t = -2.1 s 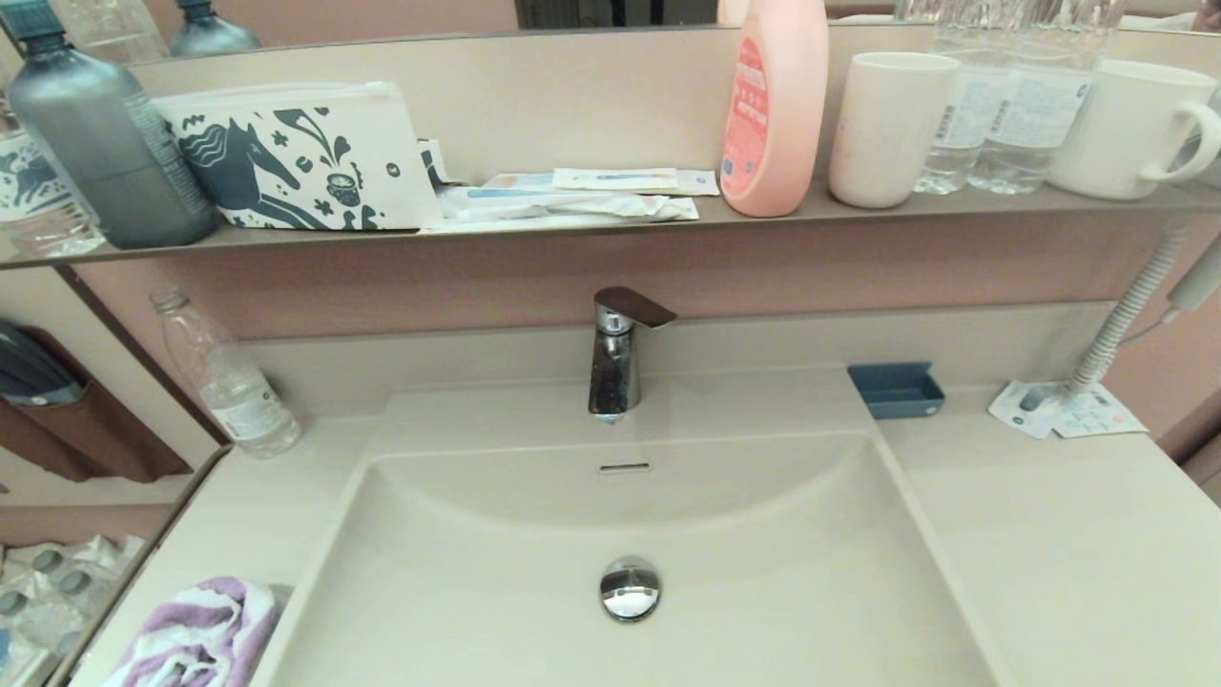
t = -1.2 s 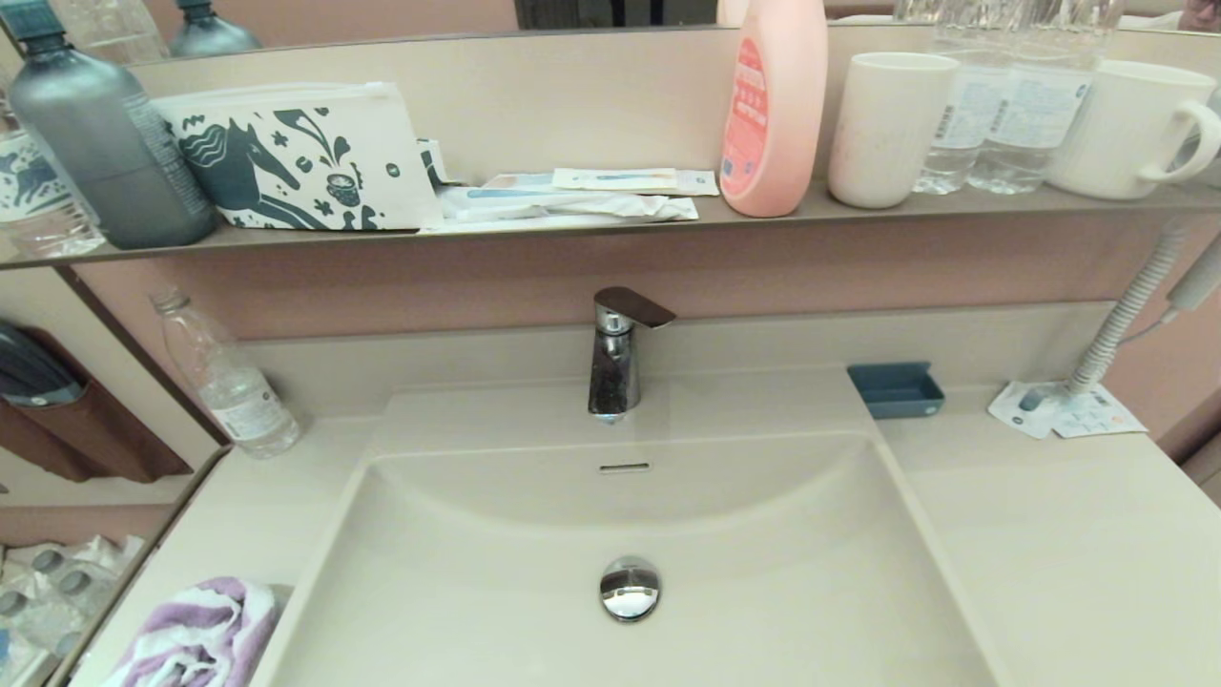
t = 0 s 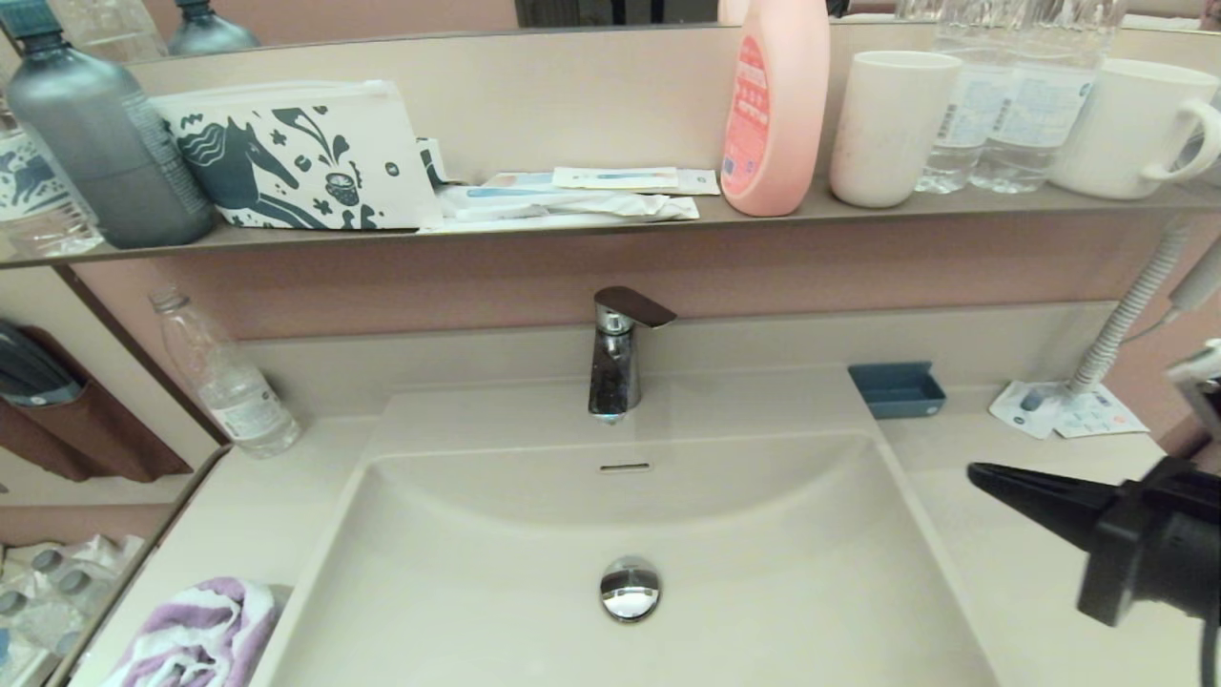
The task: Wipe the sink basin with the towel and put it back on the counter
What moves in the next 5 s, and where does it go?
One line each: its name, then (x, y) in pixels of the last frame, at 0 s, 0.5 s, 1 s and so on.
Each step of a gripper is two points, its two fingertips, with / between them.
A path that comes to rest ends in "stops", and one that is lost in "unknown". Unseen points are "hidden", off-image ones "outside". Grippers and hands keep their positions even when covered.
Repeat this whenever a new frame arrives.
robot's right gripper: (974, 465)/(975, 465) (753, 397)/(754, 396) (670, 353)/(671, 352) (633, 318)/(635, 318) (626, 302)/(628, 302) (612, 336)/(614, 336) (662, 325)/(663, 325) (663, 281)/(664, 281) (670, 316)/(671, 316) (660, 305)/(662, 305) (639, 254)/(641, 254)

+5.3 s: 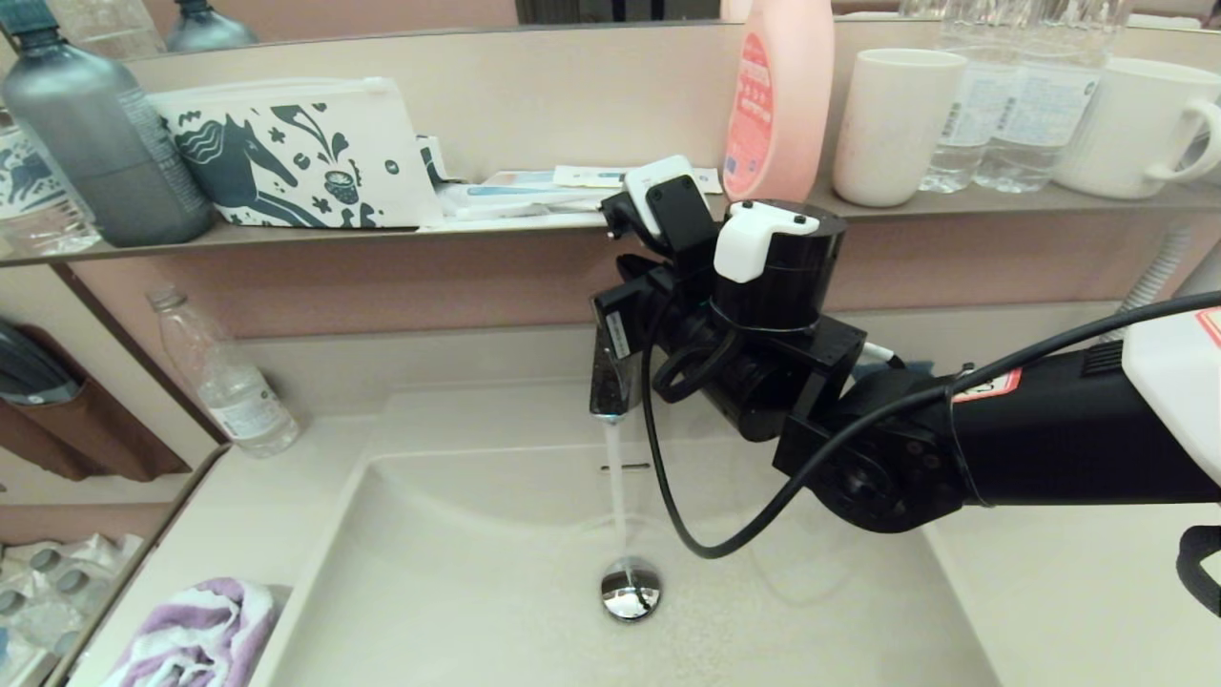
robot's right gripper: (632, 257)/(634, 257) (647, 266)/(649, 265) (662, 295)/(663, 294) (693, 335)/(694, 335) (707, 310)/(709, 309) (879, 315)/(881, 314) outside outside outside outside outside

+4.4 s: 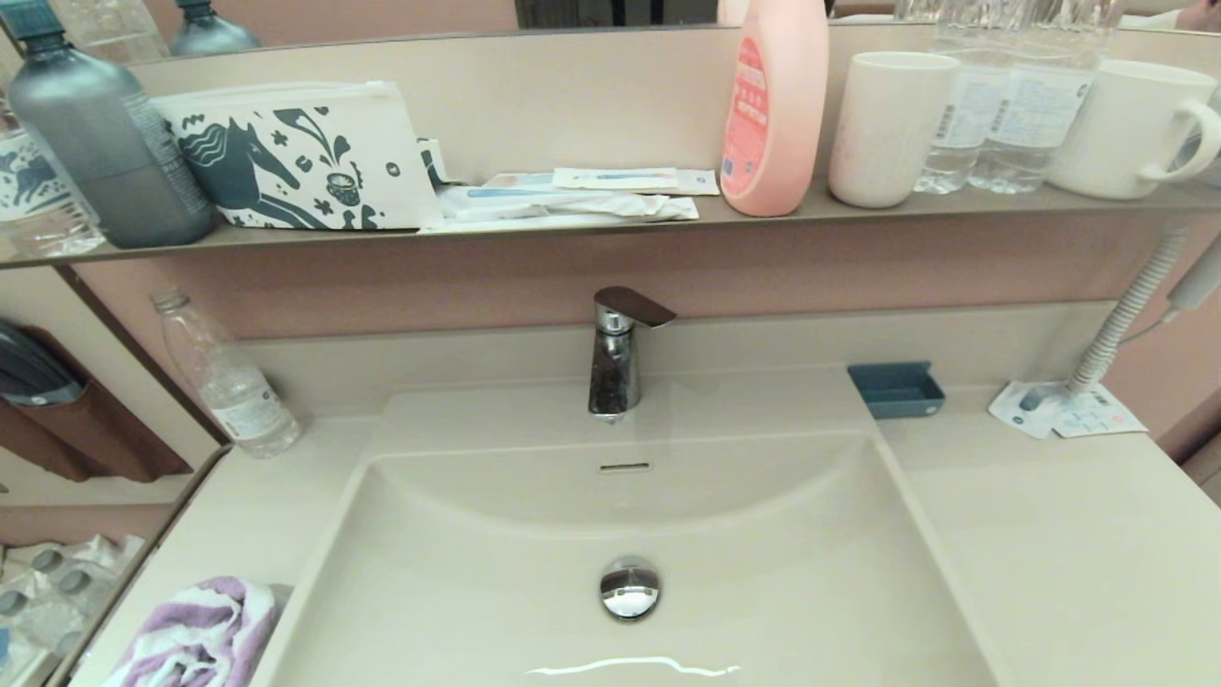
robot's left gripper: outside outside outside outside outside outside outside outside (51, 679)/(54, 679) outside (100, 652)/(103, 653)

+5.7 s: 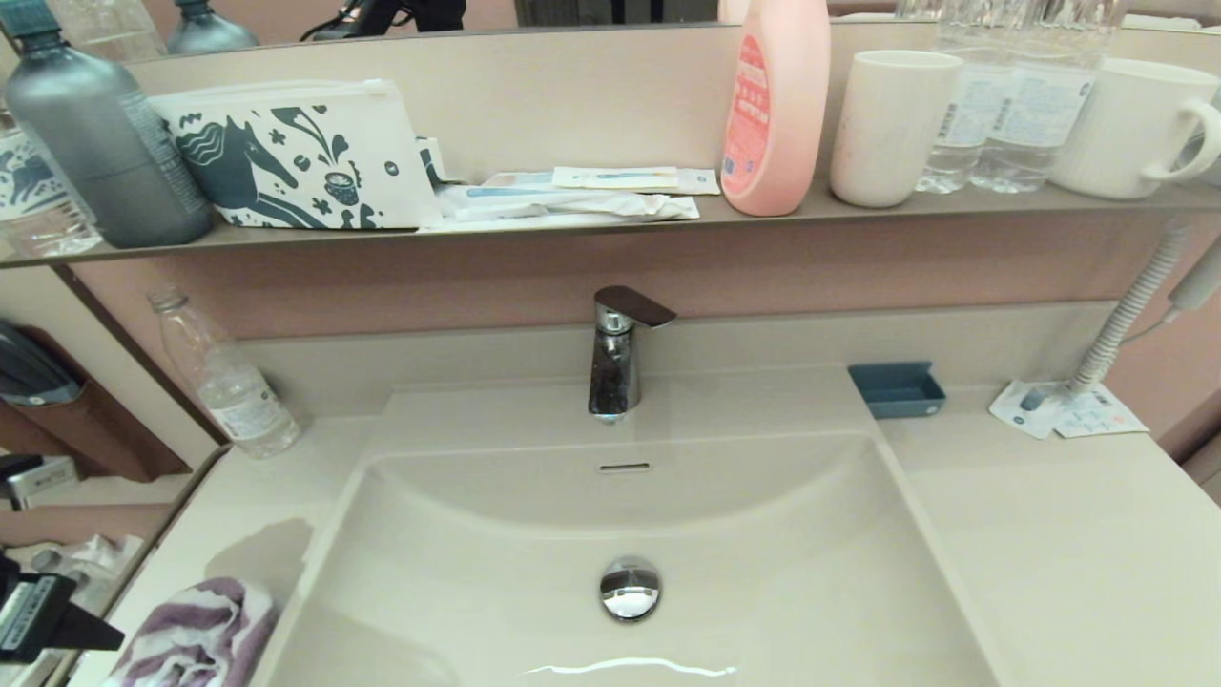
purple and white striped towel: (195, 645) (195, 645) (195, 645) (195, 645) (197, 645) (191, 643) (156, 642) (157, 621) (215, 575) (244, 536) (214, 512)
robot's left gripper: (34, 652)/(111, 656) (65, 650)/(156, 654) (97, 649)/(185, 655) (124, 667)/(210, 670) (159, 679)/(198, 681) (156, 670)/(162, 670) (94, 669)/(101, 670) (71, 653)/(79, 654) (191, 561)/(200, 562) (247, 445)/(257, 445) (173, 383)/(184, 383)

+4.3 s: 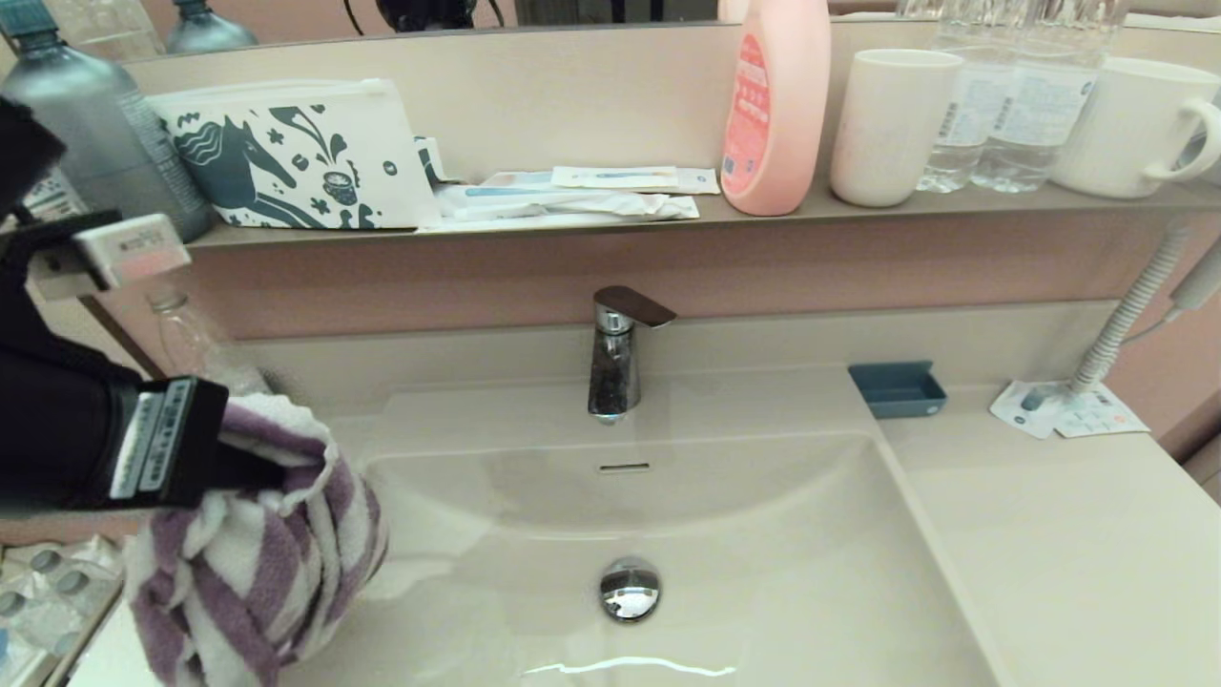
purple and white striped towel: (254, 544) (224, 520) (195, 496) (233, 469) (381, 413) (475, 468) (454, 576) (465, 582) (489, 583) (514, 583) (549, 581)
robot's left gripper: (253, 482)/(263, 482) (212, 399)/(223, 399) (118, 370)/(131, 372) (145, 336)/(157, 340) (319, 280)/(329, 281) (437, 369)/(445, 371) (398, 495)/(406, 497) (436, 515)/(442, 517) (494, 545)/(500, 546) (554, 532)/(559, 533) (622, 530)/(627, 531)

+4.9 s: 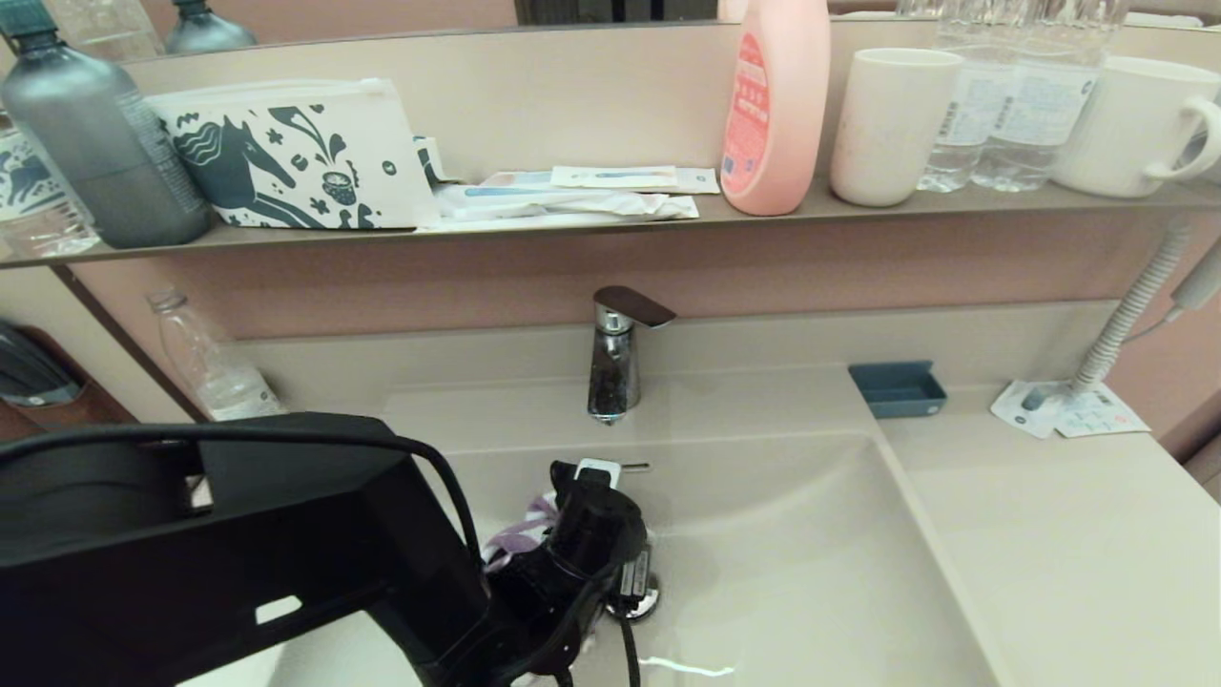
purple and white striped towel: (542, 582) (599, 577) (632, 591) (626, 601) (608, 607) (591, 609) (571, 604) (533, 570) (561, 562) (606, 562) (633, 561)
robot's left gripper: (613, 534)/(618, 536) (683, 534)/(689, 535) (733, 596)/(739, 598) (726, 676)/(733, 679) (672, 681)/(679, 683) (598, 679)/(605, 681) (517, 669)/(524, 671) (458, 595)/(464, 597) (498, 537)/(503, 538) (575, 540)/(580, 541) (628, 534)/(633, 535)

